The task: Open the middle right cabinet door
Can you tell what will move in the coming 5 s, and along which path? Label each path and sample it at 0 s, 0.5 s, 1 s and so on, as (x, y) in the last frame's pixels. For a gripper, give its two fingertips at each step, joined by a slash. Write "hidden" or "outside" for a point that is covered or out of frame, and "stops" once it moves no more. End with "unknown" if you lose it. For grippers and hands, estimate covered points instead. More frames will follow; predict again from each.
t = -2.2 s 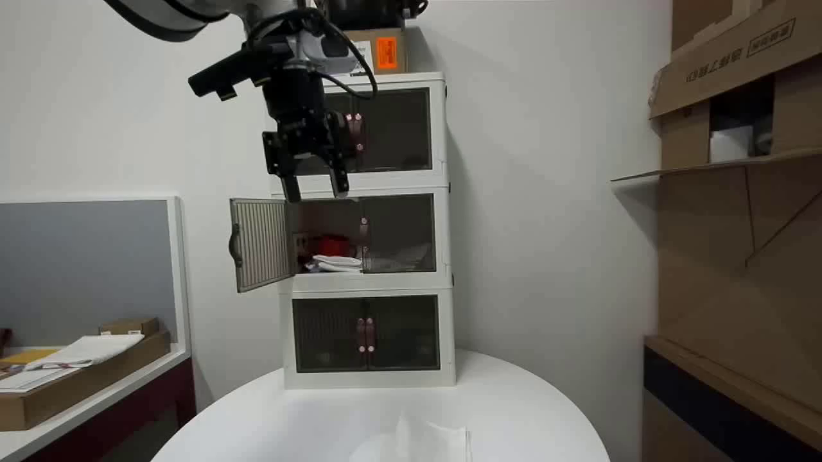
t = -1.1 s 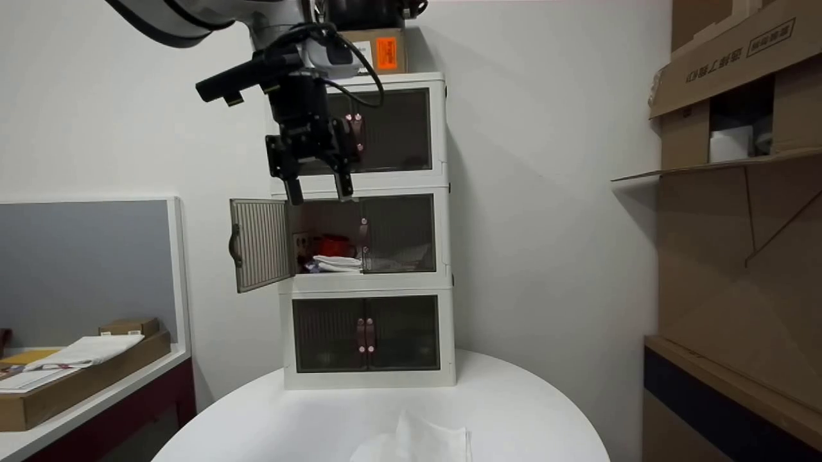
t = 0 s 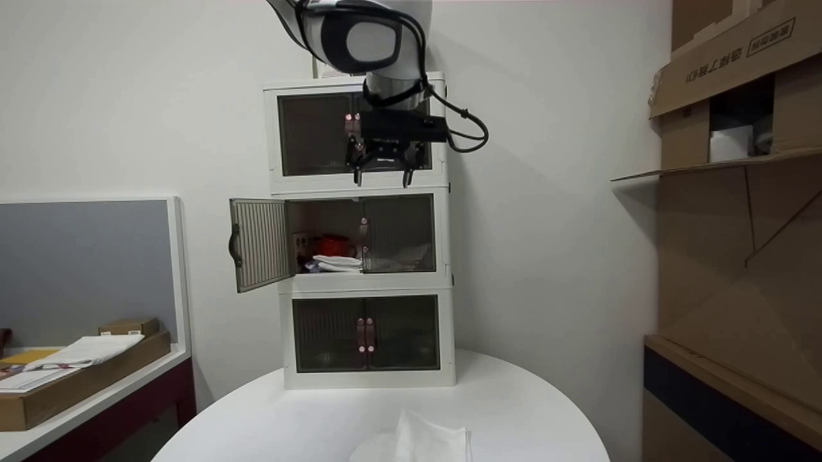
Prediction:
gripper: (405, 188)/(362, 187) (399, 208)/(362, 205) (402, 210)/(364, 206) (402, 209)/(367, 207) (379, 214)/(350, 211) (373, 229)/(346, 226) (372, 233)/(345, 227) (364, 235)/(338, 227) (365, 237)/(338, 229) stops

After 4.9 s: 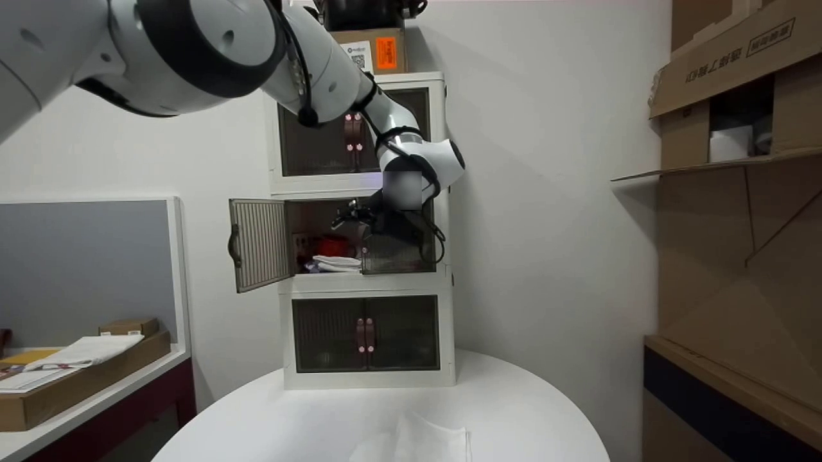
gripper: (360, 240)/(333, 230) (364, 243)/(337, 230) (377, 246)/(348, 231) (400, 237)/(368, 224) (422, 194)/(383, 182) (392, 130)/(349, 113) (393, 132)/(349, 116) (373, 146)/(334, 135) (369, 164)/(334, 162) (377, 176)/(348, 180) (388, 194)/(370, 195)

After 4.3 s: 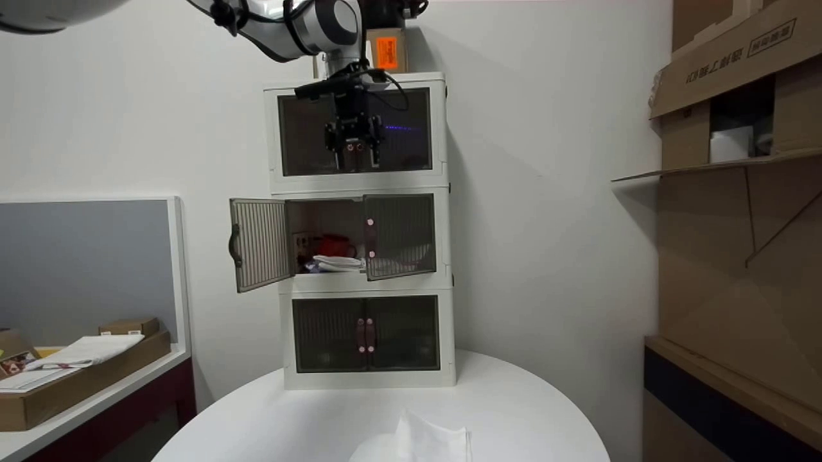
translucent ribbed cabinet door with brown handle: (399, 236) (401, 236) (402, 236) (408, 236) (430, 236) (446, 236) (439, 236) stops
gripper: (376, 168)/(345, 171) (383, 191)/(362, 193) (395, 202)/(382, 202) (413, 206)/(400, 209) (455, 190)/(433, 199) (488, 183)/(456, 195) (467, 111)/(435, 127) (400, 118)/(376, 117) (390, 186)/(367, 176) (379, 202)/(342, 202) (347, 187)/(298, 191)

